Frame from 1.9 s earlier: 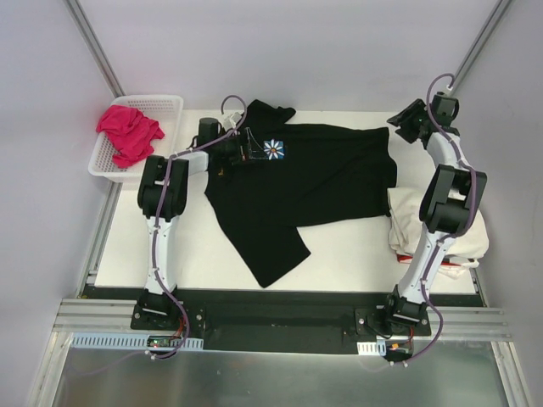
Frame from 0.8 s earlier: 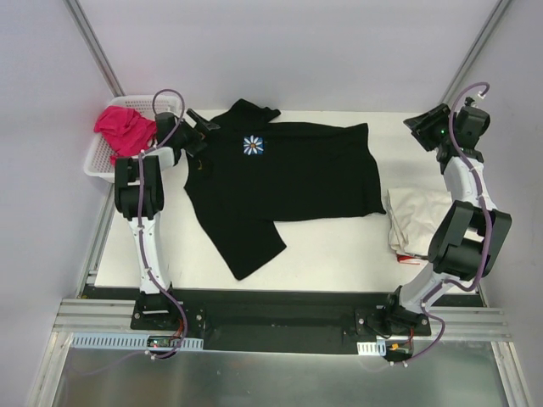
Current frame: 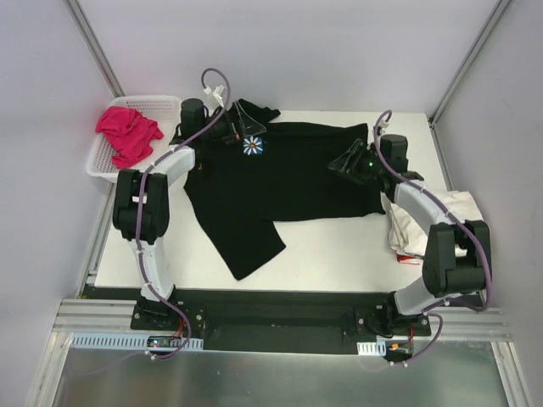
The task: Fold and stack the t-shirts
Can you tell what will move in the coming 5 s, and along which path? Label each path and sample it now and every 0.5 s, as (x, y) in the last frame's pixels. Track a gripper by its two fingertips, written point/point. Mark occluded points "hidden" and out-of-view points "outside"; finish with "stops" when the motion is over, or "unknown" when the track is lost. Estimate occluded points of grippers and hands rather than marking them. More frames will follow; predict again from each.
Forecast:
robot's left gripper: (251, 132)/(264, 127) (255, 199)/(272, 204) (239, 237)/(268, 244) (222, 261)/(251, 275) (224, 265)/(251, 281) (228, 265)/(251, 281) (232, 271)/(242, 278) (232, 274)/(239, 278) (236, 275)/(239, 277) (238, 271)/(239, 272) (239, 233)/(239, 233)
robot's right gripper: (331, 165)/(338, 170) (336, 192)/(344, 197) (336, 192)/(344, 196) (339, 192)/(347, 196) (342, 194)/(349, 197) (347, 194)/(353, 197) (349, 196)/(354, 199) (350, 196)/(355, 198) (351, 197)/(355, 200) stops

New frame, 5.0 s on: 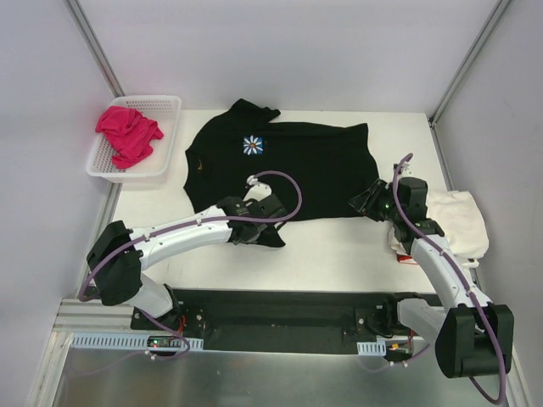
robot's left gripper: (238, 232)/(239, 232) (215, 209)/(216, 210) (183, 173)/(184, 173) (180, 167)/(180, 167) (181, 168)/(182, 168) stops
robot's right gripper: (351, 201)/(355, 203) (352, 202)/(356, 204) (349, 204)/(355, 207) (345, 231)/(352, 235) (346, 242)/(353, 246) (342, 241)/(349, 244) (343, 241)/(346, 243) (350, 220)/(350, 220) (359, 200)/(359, 200) (366, 197)/(369, 200) (363, 206)/(367, 209)

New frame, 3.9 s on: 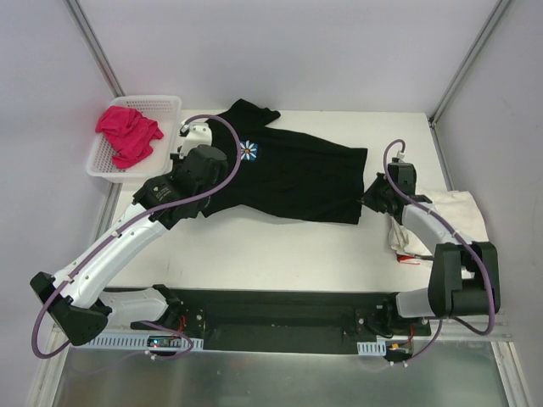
robot's right gripper: (359, 199)/(360, 199) (363, 199)/(366, 202) (365, 202)/(369, 205) (355, 210)/(358, 213) (354, 210)/(358, 213) (354, 211)/(358, 213) (357, 212)/(360, 214) (355, 212)/(358, 214) (353, 210)/(354, 211) (355, 208)/(355, 208) (365, 214)/(365, 214)

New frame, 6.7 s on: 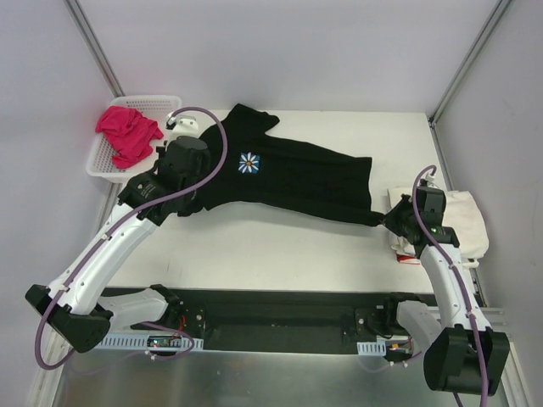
robot's left gripper: (168, 165)/(169, 165) (164, 168)/(165, 168) (167, 168)/(168, 168) (170, 169)/(171, 169) (172, 168)/(173, 168) (181, 164)/(182, 164) (182, 163)/(183, 163) (184, 166)/(184, 166) (183, 166)/(184, 167) (183, 169)/(186, 170) (177, 165)/(202, 169)
robot's right gripper: (383, 219)/(383, 219) (384, 219)/(384, 219) (384, 210)/(384, 210) (383, 204)/(383, 204) (381, 202)/(381, 202) (380, 197)/(380, 197) (379, 195)/(379, 195) (376, 194)/(376, 194) (375, 192)/(375, 192) (371, 191)/(374, 194) (380, 175)/(381, 176)

